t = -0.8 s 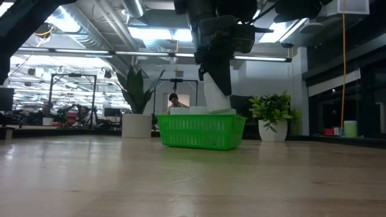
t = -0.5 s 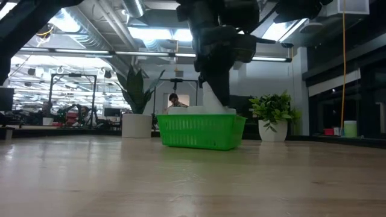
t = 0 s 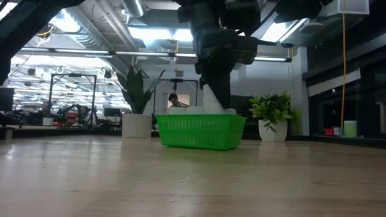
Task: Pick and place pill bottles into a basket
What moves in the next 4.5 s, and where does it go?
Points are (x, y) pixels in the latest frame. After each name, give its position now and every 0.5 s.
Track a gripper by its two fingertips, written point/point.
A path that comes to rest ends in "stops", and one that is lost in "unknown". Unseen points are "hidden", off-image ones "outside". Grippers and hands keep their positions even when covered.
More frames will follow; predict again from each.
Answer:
white pill bottle: (216, 105) (216, 118) (217, 126) stops
robot's left gripper: (224, 113)/(227, 108) (224, 113)/(227, 107) (218, 80)/(220, 72) (197, 5)/outside (114, 16)/(121, 19) (142, 50)/(144, 40) (137, 84)/(139, 74) (133, 80)/(134, 68) (108, 97)/(105, 86) (107, 60)/(102, 47)
robot's right gripper: (276, 12)/(274, 22) (276, 12)/(274, 22) (276, 12)/(274, 22) (313, 6)/(310, 16) (333, 14)/(331, 23) (337, 3)/(329, 17) (333, 8)/(328, 20) (332, 10)/(328, 22) stops

